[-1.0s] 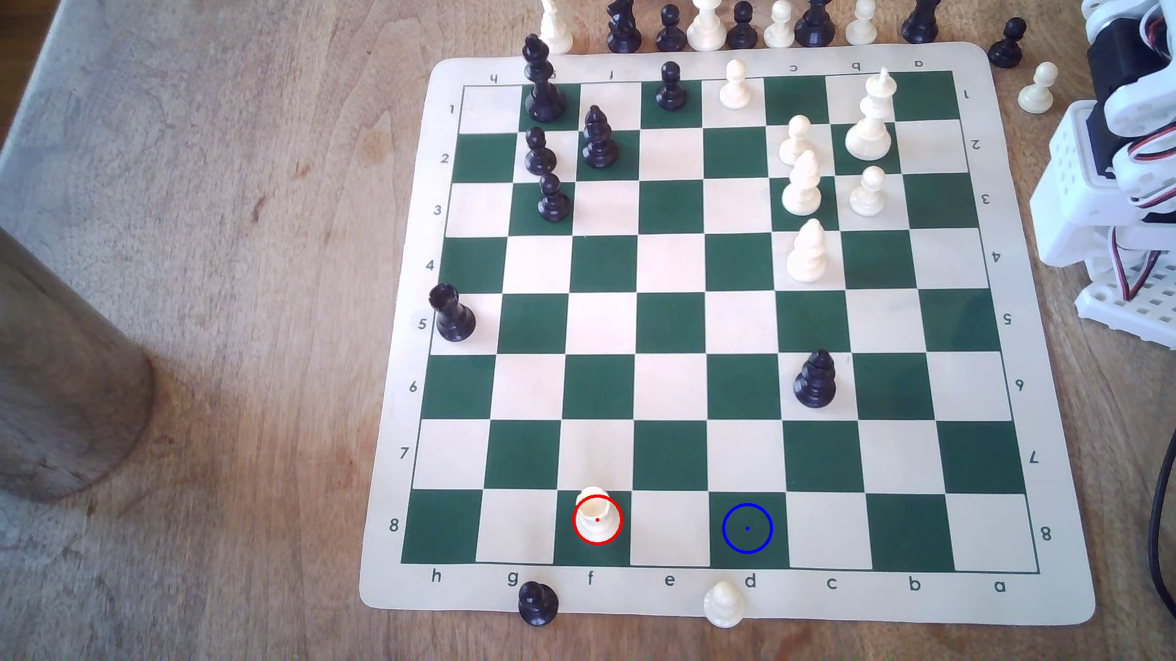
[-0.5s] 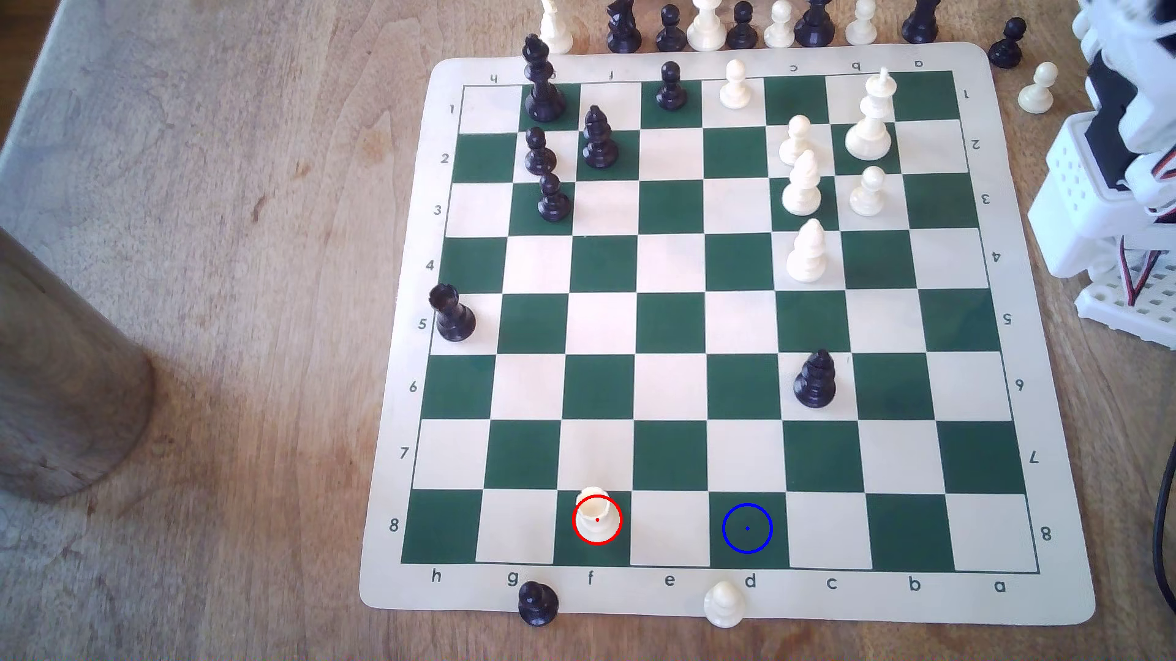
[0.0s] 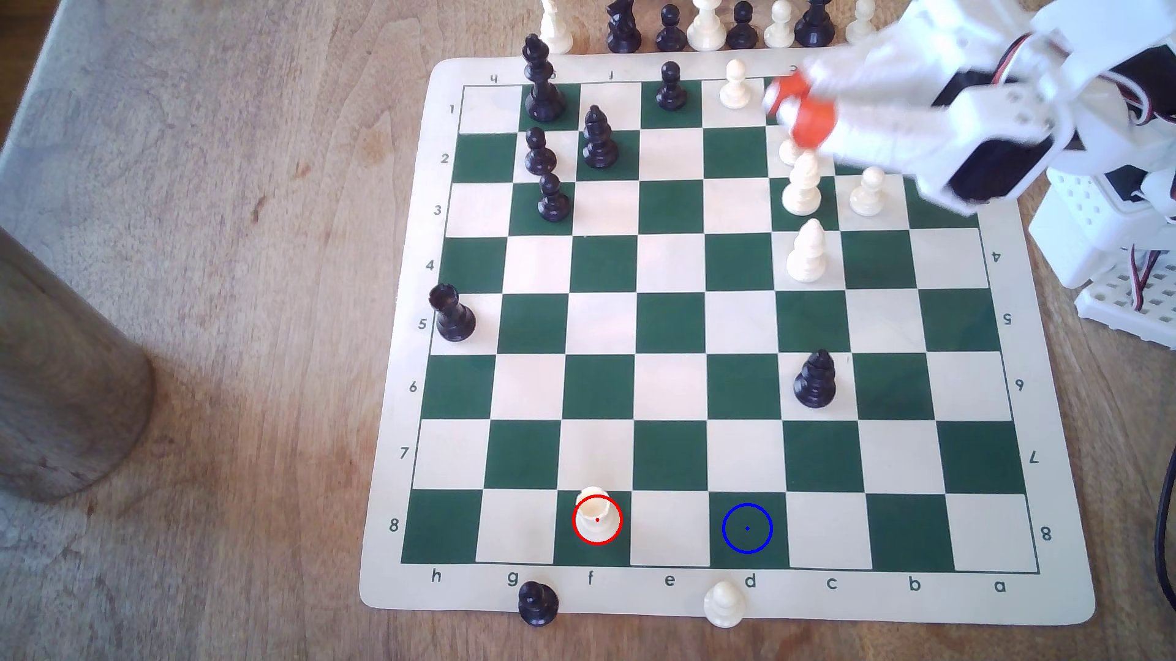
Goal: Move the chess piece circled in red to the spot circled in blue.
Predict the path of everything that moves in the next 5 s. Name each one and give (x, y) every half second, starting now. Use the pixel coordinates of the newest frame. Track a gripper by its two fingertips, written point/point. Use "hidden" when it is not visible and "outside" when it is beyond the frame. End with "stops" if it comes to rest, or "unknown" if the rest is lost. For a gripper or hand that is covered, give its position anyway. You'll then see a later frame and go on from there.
white rook: (595, 514) (595, 514) (595, 514) (595, 514) (595, 514) (595, 514) hidden hidden hidden (587, 470) (684, 454)
gripper: (794, 132)/(794, 132) (764, 295)/(763, 295) (688, 377)/(683, 364) (609, 439)/(608, 404) (599, 478)/(598, 432) (616, 502)/(616, 459) (599, 529)/(598, 484) (585, 524)/(585, 483) (586, 525)/(586, 507) (556, 509)/(555, 490) (670, 481)/(667, 462)

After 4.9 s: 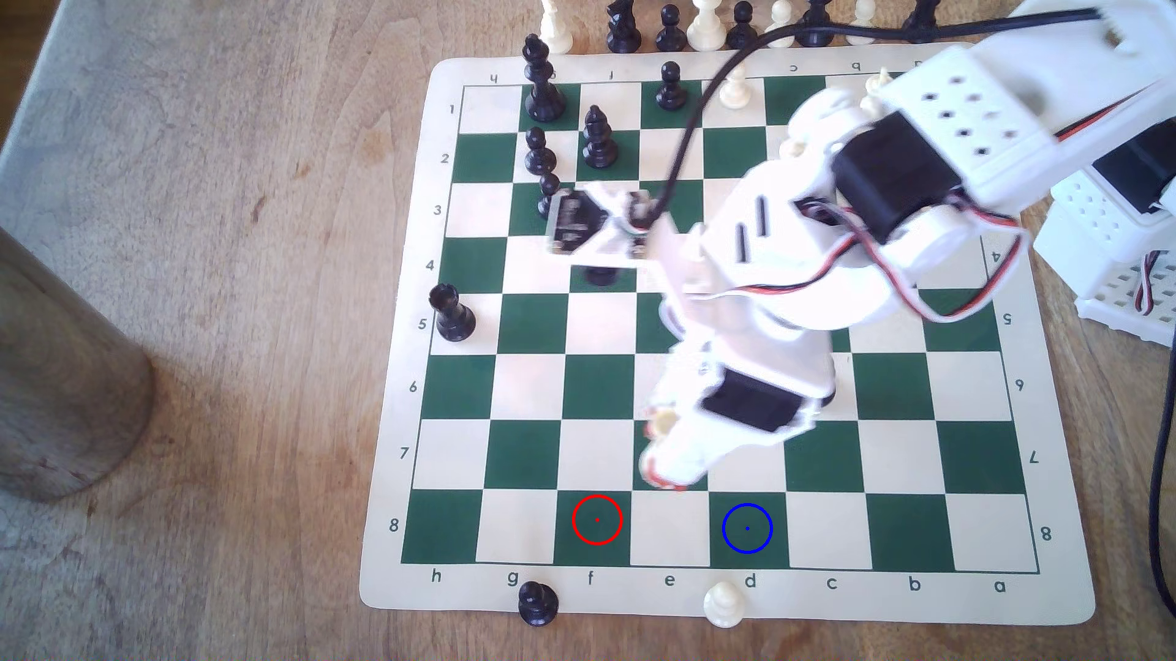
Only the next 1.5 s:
white rook: (663, 446) (745, 485) (742, 509) (741, 512)
gripper: (651, 479)/(649, 460) (732, 526)/(726, 507) (732, 545)/(727, 526) (731, 542)/(726, 524)

